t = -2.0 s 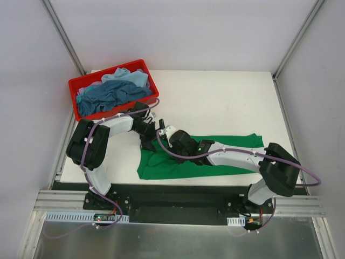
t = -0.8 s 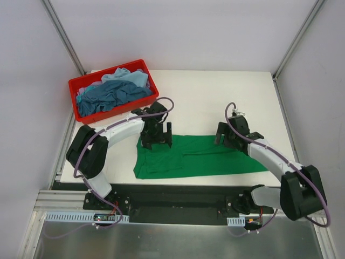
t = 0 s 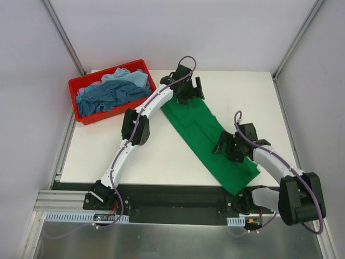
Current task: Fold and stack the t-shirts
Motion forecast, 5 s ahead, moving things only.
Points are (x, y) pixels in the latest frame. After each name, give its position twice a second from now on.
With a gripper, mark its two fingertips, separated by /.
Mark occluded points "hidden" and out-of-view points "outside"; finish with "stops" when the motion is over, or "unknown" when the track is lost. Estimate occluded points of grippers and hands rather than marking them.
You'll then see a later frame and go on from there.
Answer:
green t-shirt: (210, 143) (205, 142) (205, 142) (196, 130) (193, 124) stops
robot's left gripper: (188, 103)/(203, 98) (192, 101)/(206, 97) (163, 128)/(180, 126) (149, 143)/(166, 140) (152, 140)/(170, 139) (159, 164)/(175, 166) (164, 167)/(172, 167) (167, 167)/(170, 167) stops
robot's right gripper: (212, 152)/(227, 158) (199, 160)/(214, 158) (197, 142)/(214, 140) (189, 131)/(206, 131) (186, 123)/(203, 123) (197, 166)/(213, 168) (196, 164)/(211, 166) (193, 163)/(207, 165) (195, 166)/(208, 167) (197, 164)/(211, 166) (205, 169)/(209, 170)

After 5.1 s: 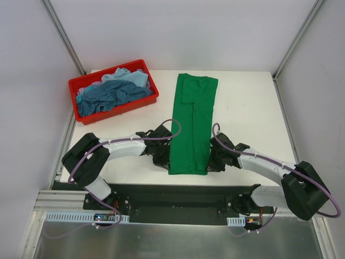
green t-shirt: (193, 124) (192, 128) (192, 120) (193, 114) (193, 113) stops
robot's left gripper: (169, 168)/(170, 168) (167, 173)/(167, 173) (175, 138)/(175, 138) (177, 110)/(177, 110) (175, 110)/(176, 110) (170, 112)/(184, 108) (157, 125)/(172, 121) (153, 133)/(169, 129) (154, 133)/(170, 130) (159, 138)/(173, 133) (166, 138)/(177, 134)
robot's right gripper: (206, 170)/(206, 170) (203, 176)/(203, 176) (207, 148)/(207, 148) (208, 120)/(208, 120) (209, 117)/(209, 117) (204, 110)/(217, 116) (188, 118)/(201, 120) (190, 114)/(203, 117) (204, 116)/(219, 118) (207, 139)/(222, 143) (205, 139)/(217, 143)

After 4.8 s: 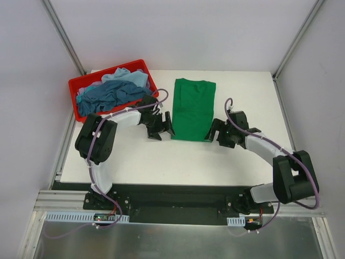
green t-shirt: (194, 111) (194, 111) (191, 117) (188, 132) (184, 145) (186, 145) (185, 143) (187, 141) stops
robot's left gripper: (162, 139)/(175, 135) (170, 138)/(175, 136) (173, 139)/(173, 138) (161, 142)/(161, 142) (159, 137)/(160, 137) (164, 127)/(165, 127) (164, 124)/(164, 124) (154, 121)/(170, 117) (169, 130)/(185, 128) (165, 144)/(181, 142) (145, 135)/(164, 133)
robot's right gripper: (205, 139)/(219, 143) (205, 138)/(212, 141) (207, 142)/(207, 142) (206, 158)/(206, 158) (209, 151)/(209, 151) (211, 136)/(211, 136) (208, 132)/(208, 132) (206, 120)/(216, 130) (195, 122)/(206, 130) (193, 123)/(205, 130) (207, 121)/(223, 124)

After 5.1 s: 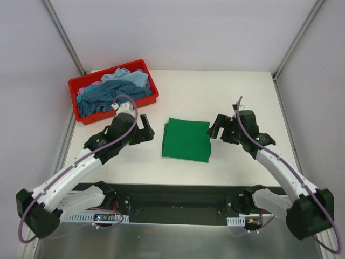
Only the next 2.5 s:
green t-shirt: (187, 140) (186, 139) (204, 145) (244, 157) (263, 160) (264, 160)
robot's left gripper: (135, 136)/(153, 132) (127, 145)/(146, 139) (124, 140)/(143, 134) (118, 135)/(137, 127) stops
robot's right gripper: (207, 133)/(222, 137) (199, 143)/(208, 145) (216, 147)/(218, 148) (264, 160)/(266, 160) (283, 164)/(286, 164) (282, 157)/(302, 159)

